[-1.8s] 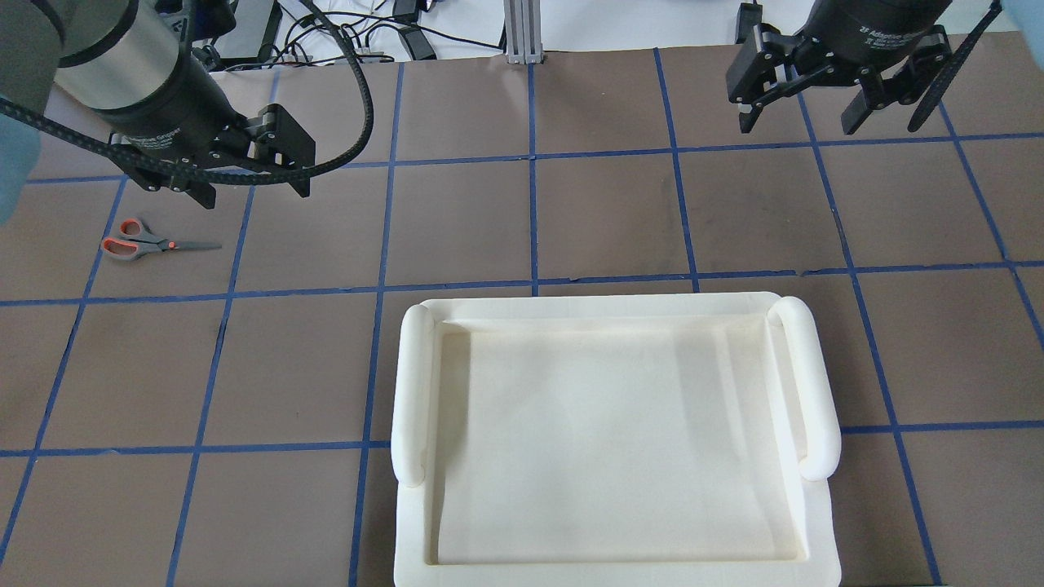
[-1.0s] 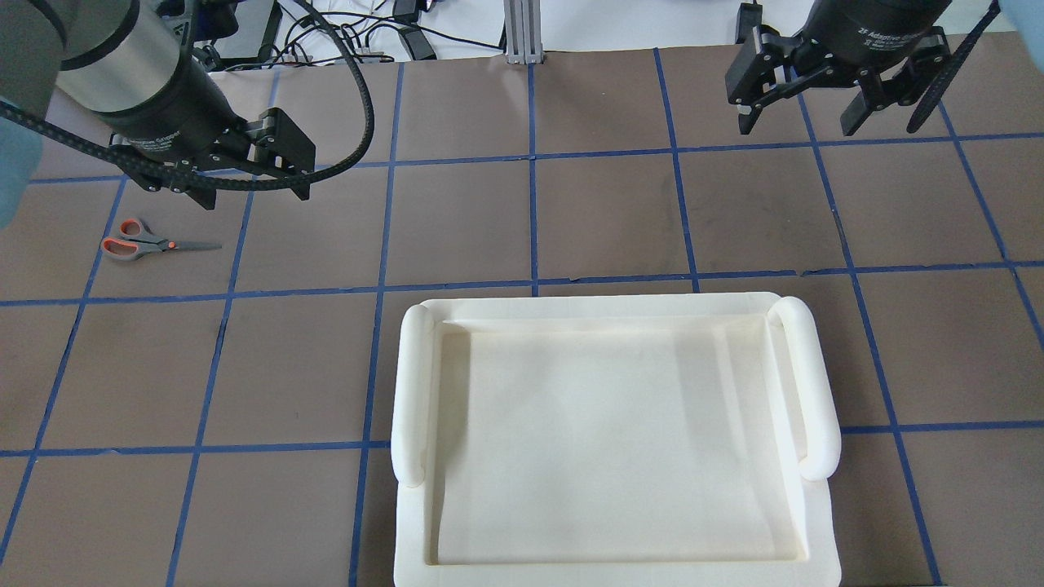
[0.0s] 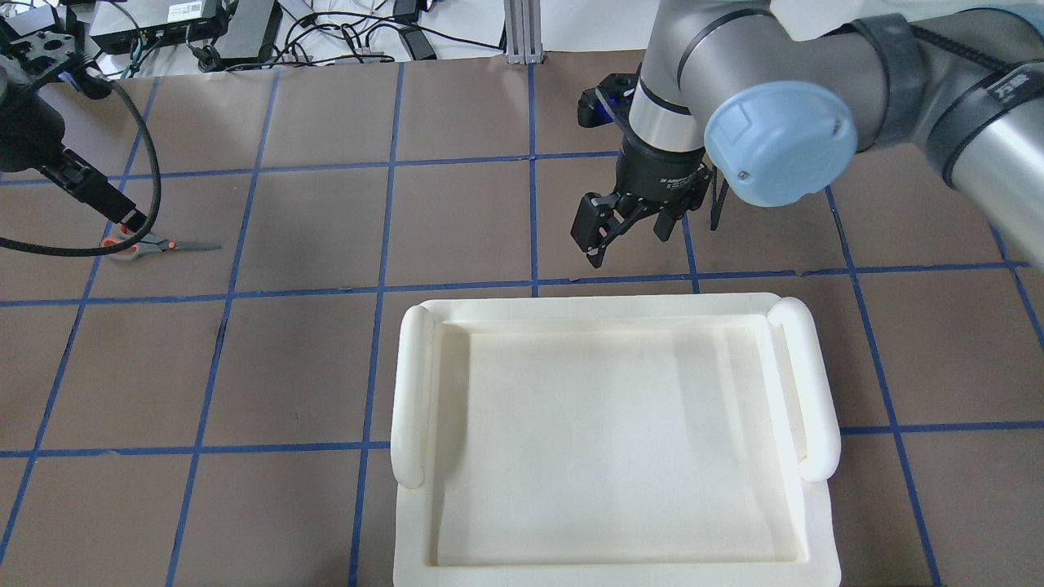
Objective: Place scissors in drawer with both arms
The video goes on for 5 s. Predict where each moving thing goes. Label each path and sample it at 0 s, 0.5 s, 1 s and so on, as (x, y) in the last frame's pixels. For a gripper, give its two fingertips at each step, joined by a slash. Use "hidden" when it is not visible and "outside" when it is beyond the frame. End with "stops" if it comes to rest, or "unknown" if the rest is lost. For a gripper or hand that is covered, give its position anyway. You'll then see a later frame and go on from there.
robot's left gripper: (100, 195)/(141, 228) (90, 205)/(102, 253) (103, 203)/(92, 255) (136, 218)/(112, 267) (139, 215)/(119, 262) (159, 213)/(144, 259) (162, 218)/(148, 263) (166, 224)/(151, 268) (165, 228)/(150, 267) (165, 241)/(158, 259) (162, 237)/(154, 255)
robot's right gripper: (595, 263)/(655, 238) (602, 282)/(620, 233) (582, 298)/(577, 244) (574, 308)/(566, 255) (584, 318)/(574, 266) (587, 316)/(577, 265) (589, 324)/(579, 275) (591, 330)/(583, 281) (590, 335)/(582, 287) (588, 332)/(581, 292) (584, 320)/(579, 290)

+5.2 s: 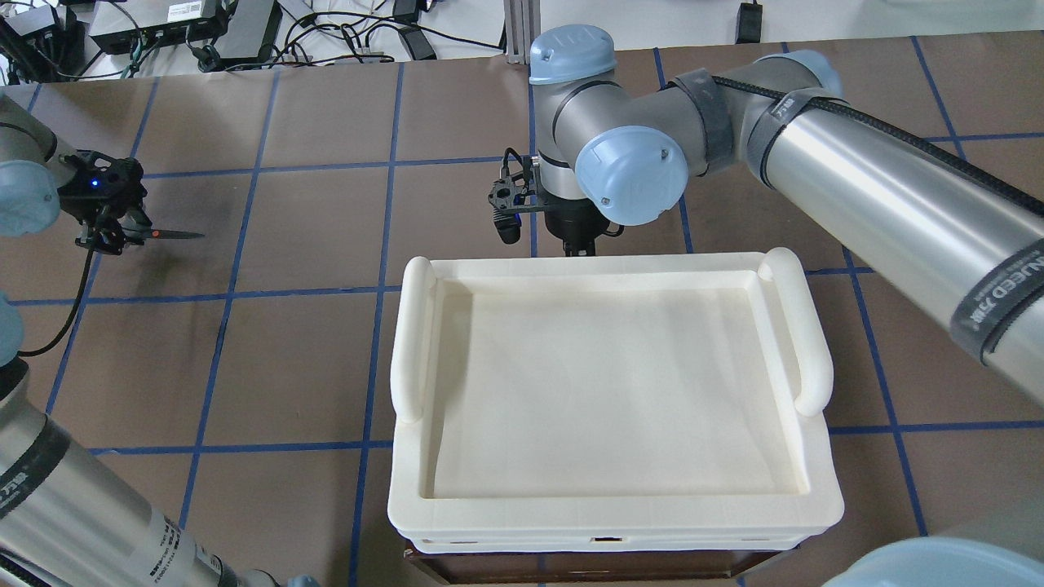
orange-handled scissors: (139, 233) (133, 226) (134, 220) (137, 215) (139, 210) stops
wooden drawer with white handle: hidden (584, 377) (584, 369) (584, 361) (584, 350) (585, 327) (584, 315) (581, 306) (579, 300) (577, 295) (577, 291)
cabinet with white tray top: (612, 403) (613, 440) (613, 444) (613, 444) (614, 440) (616, 422) (615, 421) (614, 418) (615, 420) stops
robot's left gripper: (155, 231)/(147, 249) (146, 222)/(138, 241) (144, 219)/(137, 238) (145, 214)/(136, 234) (153, 207)/(145, 226) stops
robot's right gripper: (583, 312)/(579, 285) (582, 288)/(578, 259) (582, 290)/(577, 244) (582, 279)/(578, 247) (581, 262)/(578, 232) (585, 245)/(583, 216) (586, 234)/(584, 205) (583, 226)/(581, 198) (580, 221)/(578, 192) stops

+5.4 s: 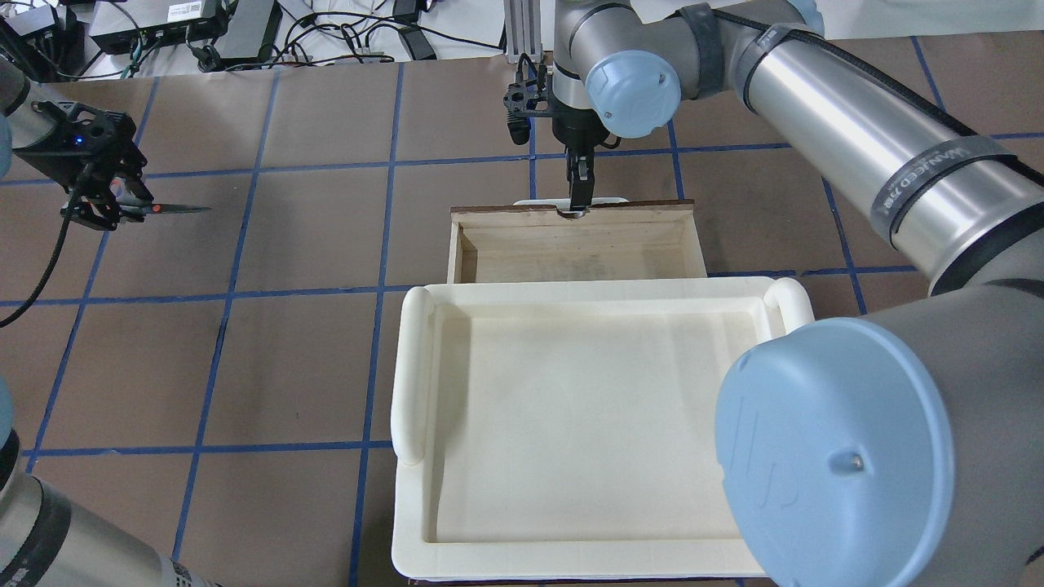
orange-handled scissors: (140, 207) (140, 207) (144, 202) (219, 182) (340, 182) (428, 201) (498, 219) (530, 251) (545, 272) (553, 282) (558, 289)
robot's left gripper: (154, 205)/(145, 225) (155, 205)/(145, 225) (154, 202)/(145, 222) (214, 182)/(206, 203) (332, 177)/(327, 200) (426, 199)/(424, 224) (496, 215)/(499, 239) (537, 246)/(542, 270) (548, 268)/(552, 291) (555, 278)/(559, 301) (554, 276)/(561, 313)
robot's right gripper: (577, 211)/(575, 181) (580, 208)/(578, 174) (590, 186)/(590, 138) (667, 165)/(682, 114) (726, 185)/(790, 146) (740, 182)/(834, 169) (748, 177)/(847, 170) (743, 174)/(843, 170) (738, 164)/(837, 162) (734, 160)/(832, 158) (732, 152)/(829, 150)

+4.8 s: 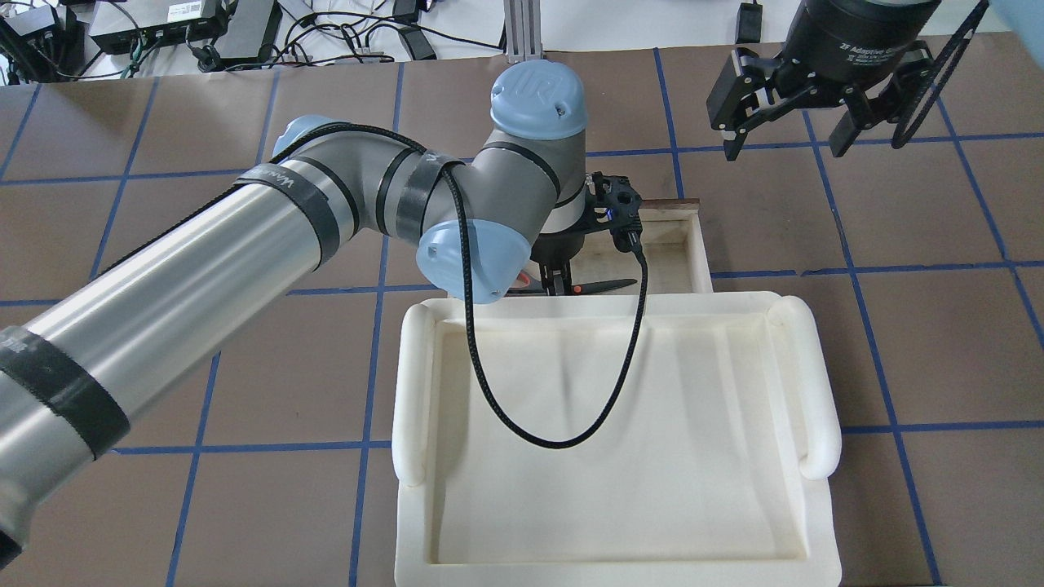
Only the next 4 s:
robot's left gripper: (555, 283)/(559, 309) (552, 239)/(563, 294) (478, 146)/(498, 206) (334, 130)/(382, 177) (225, 169)/(304, 184) (187, 192)/(277, 189) (201, 206)/(288, 198) (209, 194)/(295, 186) (212, 191)/(298, 184)

